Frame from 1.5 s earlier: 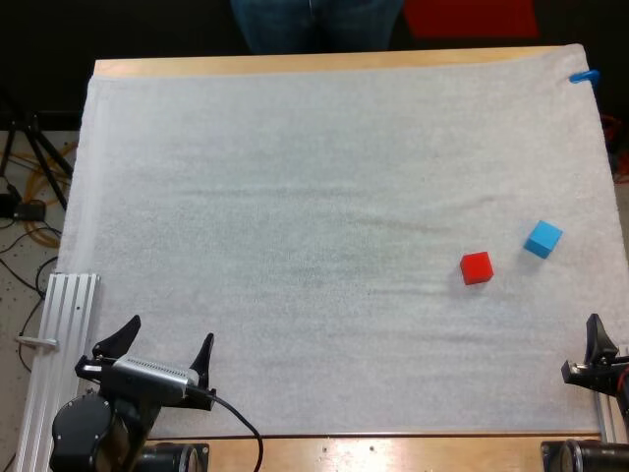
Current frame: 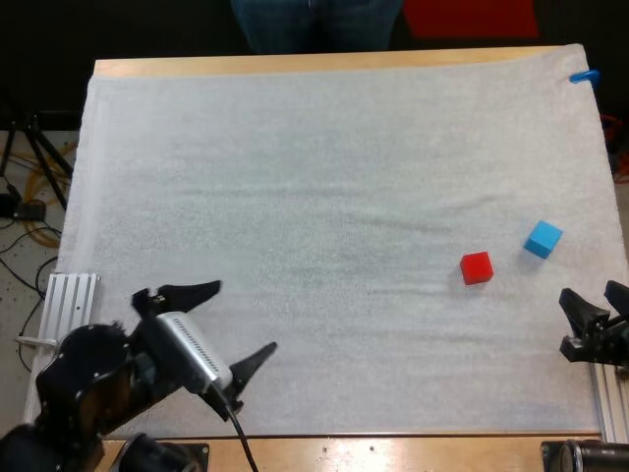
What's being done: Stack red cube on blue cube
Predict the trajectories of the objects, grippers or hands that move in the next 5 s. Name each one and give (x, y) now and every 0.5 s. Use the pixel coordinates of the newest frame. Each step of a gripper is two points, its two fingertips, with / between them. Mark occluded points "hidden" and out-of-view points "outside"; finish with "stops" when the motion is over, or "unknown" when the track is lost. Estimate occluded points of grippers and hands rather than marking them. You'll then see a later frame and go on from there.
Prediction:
red cube: (477, 268) (477, 268) (477, 268) (477, 268) (477, 268) (478, 265) (501, 252) (537, 234) (542, 232) (548, 227) (548, 228)
robot's left gripper: (238, 342)/(243, 291) (260, 343)/(274, 289) (260, 343)/(274, 289) (260, 343)/(274, 289) (260, 343)/(274, 289) (260, 343)/(274, 289) (256, 352)/(272, 297) stops
robot's right gripper: (594, 309)/(595, 273) (588, 278)/(582, 238) (533, 244)/(513, 207) (504, 260)/(477, 216) (490, 277)/(464, 238) (483, 275)/(469, 254) (506, 259)/(492, 235) (543, 244)/(534, 218) (549, 243)/(541, 218) (554, 237)/(551, 212) (554, 239)/(551, 210)

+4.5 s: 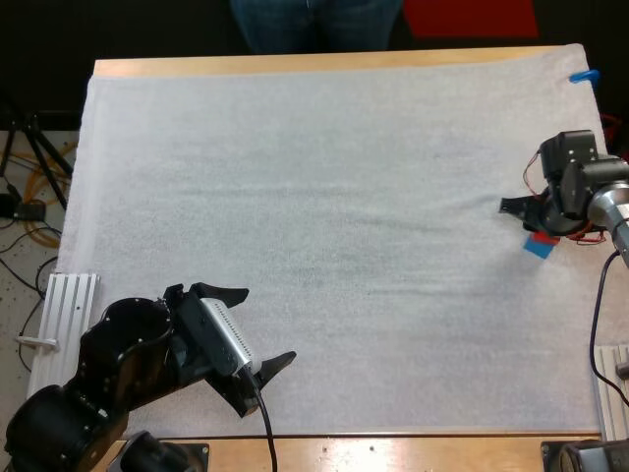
robot's left gripper: (256, 352)/(272, 297) (256, 352)/(272, 297) (256, 352)/(272, 297) (255, 345)/(270, 290) (187, 266)/(177, 206) (143, 289)/(119, 233) (139, 341)/(114, 295) (152, 386)/(129, 348) (158, 372)/(136, 334) (174, 353)/(157, 312) (177, 353)/(160, 311)
robot's right gripper: (554, 237)/(551, 212) (554, 239)/(551, 210) (561, 232)/(558, 182) (589, 236)/(585, 179) (602, 217)/(594, 160) outside outside outside outside (613, 331)/(618, 296) (610, 339)/(613, 302)

